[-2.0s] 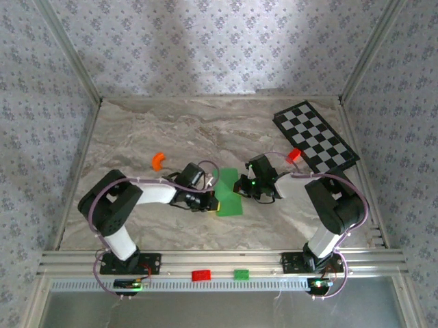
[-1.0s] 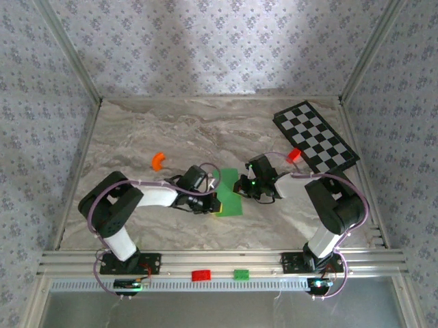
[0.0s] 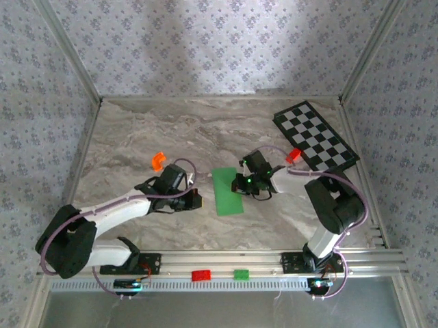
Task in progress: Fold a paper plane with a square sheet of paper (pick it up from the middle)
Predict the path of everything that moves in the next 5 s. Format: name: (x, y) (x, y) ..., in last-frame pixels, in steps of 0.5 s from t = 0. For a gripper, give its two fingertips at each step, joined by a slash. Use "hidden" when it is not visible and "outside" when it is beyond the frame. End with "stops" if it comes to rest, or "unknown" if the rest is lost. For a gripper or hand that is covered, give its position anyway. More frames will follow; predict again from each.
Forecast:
robot's left gripper: (202, 204)/(202, 203) (210, 175)/(212, 174) (219, 171)/(221, 170) (220, 177)/(222, 176) (220, 178)/(222, 177) (220, 178)/(222, 177) (222, 182)/(224, 181) (223, 175)/(225, 174) (218, 184)/(220, 183) stops
robot's right gripper: (233, 189)/(234, 189) (259, 189)/(266, 192) (252, 203)/(259, 207) (255, 203)/(262, 207) (244, 203)/(252, 208) (235, 198)/(242, 204) (260, 194)/(266, 201) (263, 195)/(269, 202) (249, 201)/(257, 207) (236, 204)/(243, 209) (234, 197)/(238, 200)

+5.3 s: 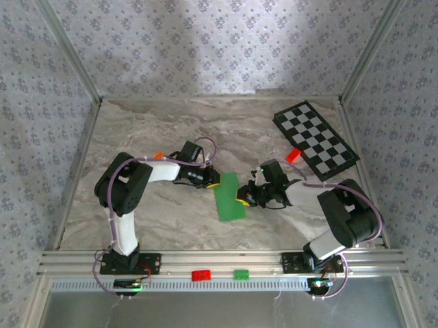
green folded paper: (229, 197) (227, 193) (225, 190) (223, 186) stops
robot's left gripper: (219, 183)/(221, 183) (215, 168)/(222, 165) (195, 179)/(204, 178) (196, 180)/(205, 179) (202, 184)/(211, 184) (226, 200)/(236, 215) (225, 195)/(234, 209) (225, 195)/(230, 203) (225, 197)/(229, 204) stops
robot's right gripper: (236, 198)/(238, 199) (235, 192)/(236, 193) (232, 187)/(234, 189) (229, 184)/(232, 186) (229, 185)/(229, 185) (232, 186)/(232, 186) stops

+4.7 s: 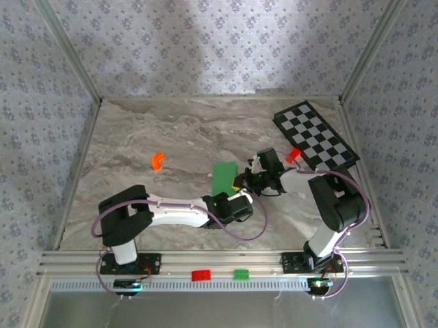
green folded paper: (224, 186) (225, 186) (227, 186) (235, 183) (238, 186) (237, 187) (234, 186) (233, 187) (232, 189) stops
robot's left gripper: (224, 198)/(228, 204) (227, 201)/(228, 203) (228, 193)/(228, 194) (232, 187)/(233, 187) (242, 192)/(244, 193) (242, 192)/(244, 192) (241, 193)/(242, 193) (240, 194)/(241, 194) (238, 197)/(238, 198) (236, 198)/(237, 198) (235, 198)/(243, 209)
robot's right gripper: (232, 186)/(233, 187) (232, 186)/(233, 187) (246, 175)/(252, 180) (257, 184)/(263, 189) (252, 190)/(253, 191) (248, 195)/(249, 196) (247, 192)/(249, 195) (243, 182)/(250, 190) (238, 186)/(242, 190) stops

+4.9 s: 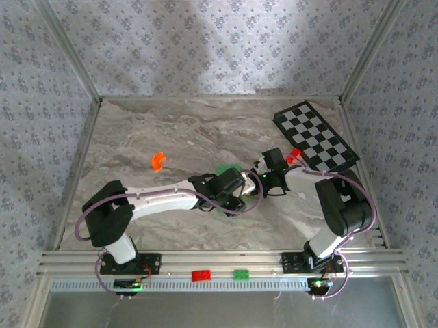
green folded paper: (229, 188) (229, 187) (229, 187) (229, 187) (229, 187) (229, 187) (233, 186) (237, 188) (238, 189) stops
robot's left gripper: (234, 197)/(241, 206) (234, 198)/(241, 210) (235, 200)/(238, 204) (234, 199)/(237, 204) (234, 200)/(236, 204) (234, 202)/(235, 202) (232, 188)/(232, 188) (239, 189)/(239, 189) (241, 193)/(241, 193) stops
robot's right gripper: (239, 189)/(239, 189) (238, 188)/(238, 188) (238, 188)/(238, 188) (238, 188)/(238, 188) (238, 188)/(238, 188) (239, 186)/(240, 188) (258, 183)/(263, 189) (254, 187)/(256, 189) (245, 193)/(246, 193) (246, 198)/(247, 198) (246, 198)/(247, 199)

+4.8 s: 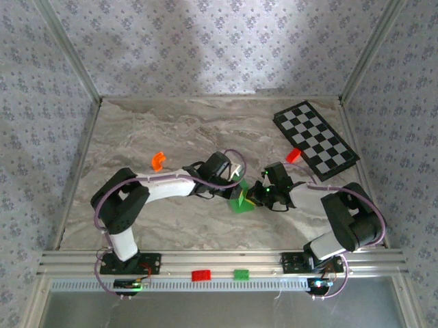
robot's left gripper: (240, 193)/(241, 193) (240, 194)/(242, 195) (240, 195)/(241, 195) (233, 195)/(233, 195) (228, 196)/(228, 196) stops

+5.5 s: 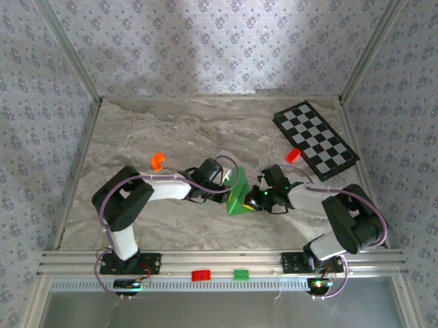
robot's right gripper: (245, 204)/(245, 204) (245, 204)/(245, 204) (245, 204)/(245, 204) (245, 204)/(245, 204) (245, 203)/(245, 204) (244, 190)/(245, 190) (238, 192)/(238, 192) (240, 197)/(240, 197) (245, 192)/(246, 192) (249, 190)/(249, 190) (250, 188)/(250, 188)

